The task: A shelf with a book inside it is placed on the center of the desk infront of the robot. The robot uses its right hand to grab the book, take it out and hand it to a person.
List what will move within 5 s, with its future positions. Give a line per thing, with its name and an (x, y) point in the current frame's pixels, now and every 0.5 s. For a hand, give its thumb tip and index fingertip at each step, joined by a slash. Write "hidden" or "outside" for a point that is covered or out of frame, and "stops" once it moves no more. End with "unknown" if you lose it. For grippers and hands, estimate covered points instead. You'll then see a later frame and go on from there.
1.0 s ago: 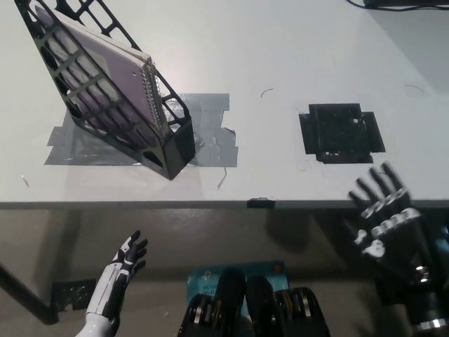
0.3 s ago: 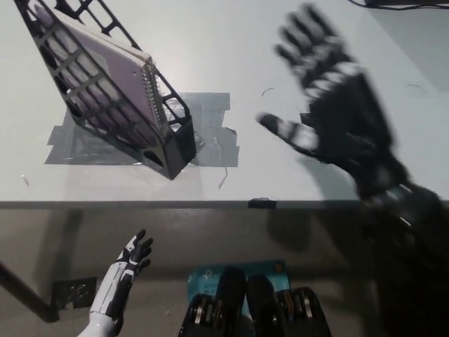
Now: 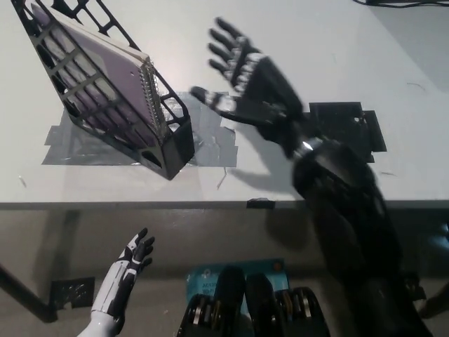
purple spiral notebook: (108, 81) (108, 81) (108, 81) (108, 81) (108, 81) (108, 81) (107, 80) (107, 75) (120, 64) (130, 54) (156, 26)
left robot hand: (152, 260)/(146, 229) (152, 257)/(149, 226) (154, 248)/(152, 218) (156, 246)/(155, 216) (163, 230)/(160, 211) (167, 231)/(160, 211) (166, 229)/(161, 210) (165, 225)/(162, 208) (166, 216)/(164, 202) (167, 219)/(166, 202) (168, 221)/(167, 204)
right robot hand: (192, 91)/(217, 20) (123, 69)/(146, 4) (120, 72)/(145, 1) (126, 95)/(149, 29) (125, 117)/(143, 53) (112, 117)/(138, 58) (113, 106)/(138, 59) (124, 87)/(146, 59) (140, 69)/(163, 55) (154, 54)/(178, 44) (202, 15)/(224, 13)

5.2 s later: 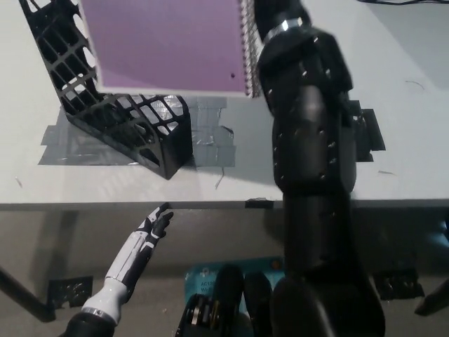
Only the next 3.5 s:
purple spiral notebook: (167, 15) (244, 6) (293, 46) (267, 48) hidden hidden hidden hidden
left robot hand: (168, 221)/(168, 204) (168, 220)/(168, 204) (165, 227)/(164, 211) (164, 238)/(161, 218) (166, 239)/(161, 218) (166, 239)/(161, 218) (163, 241)/(160, 223) (159, 259)/(158, 241)
right robot hand: (221, 0)/(242, 0) (319, 0)/(309, 0) (379, 0)/(355, 0) (345, 34)/(328, 13) (359, 20)/(345, 8) (403, 40)/(392, 15) (389, 176)/(389, 105) (336, 274)/(351, 210)

